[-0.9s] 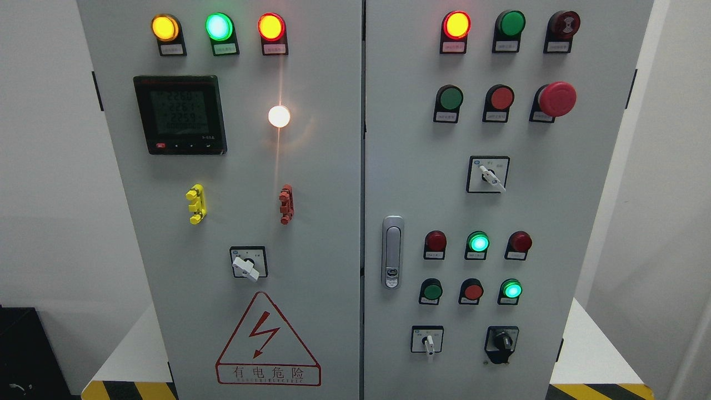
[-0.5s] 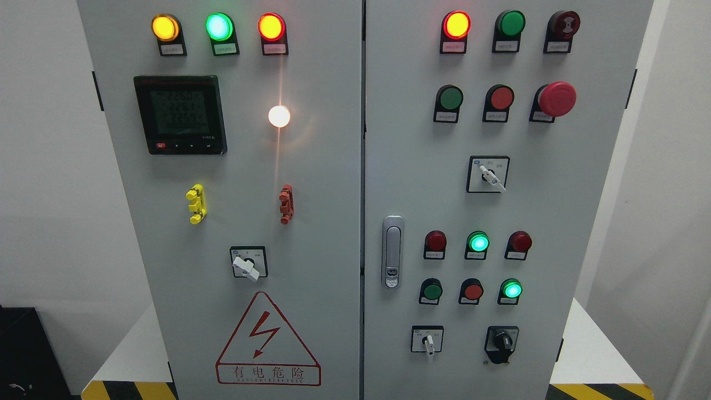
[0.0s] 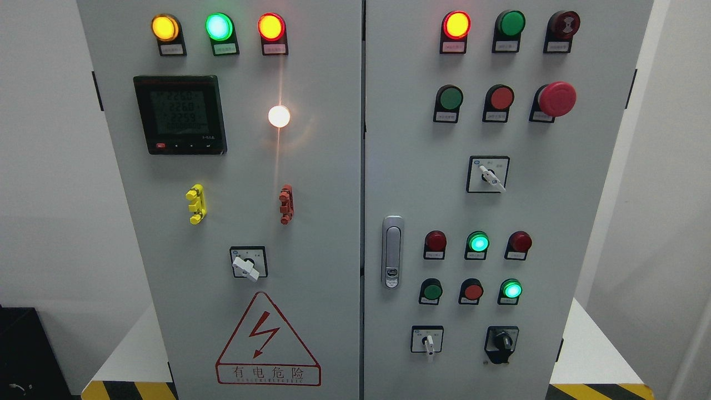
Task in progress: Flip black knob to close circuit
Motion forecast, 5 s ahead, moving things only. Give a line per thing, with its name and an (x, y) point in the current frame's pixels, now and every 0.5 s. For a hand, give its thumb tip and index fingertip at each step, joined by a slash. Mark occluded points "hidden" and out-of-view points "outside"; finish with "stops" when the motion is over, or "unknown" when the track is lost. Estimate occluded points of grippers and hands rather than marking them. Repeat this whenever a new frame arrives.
right robot hand: outside outside outside outside outside outside outside (481, 377)/(523, 376) (486, 360)/(529, 363) (491, 356)/(536, 362) (498, 355)/(543, 360)

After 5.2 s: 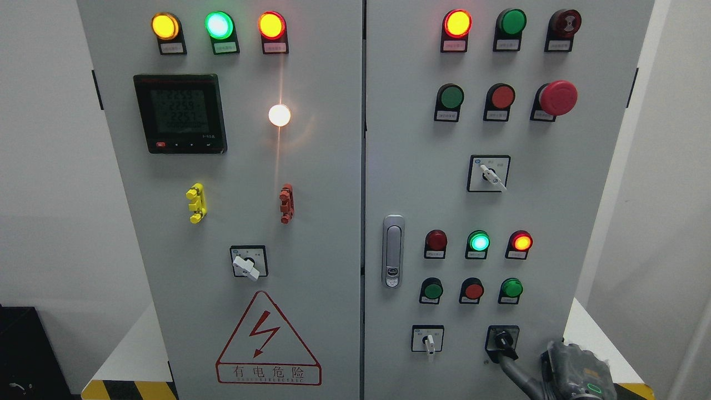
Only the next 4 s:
right robot hand: (501, 356)/(545, 360) (508, 357)/(549, 358) (505, 355)/(548, 357) (503, 353)/(547, 356) (495, 353)/(540, 359) (495, 365)/(533, 374) (497, 375)/(527, 383) (507, 378)/(530, 378) (514, 381)/(532, 374)

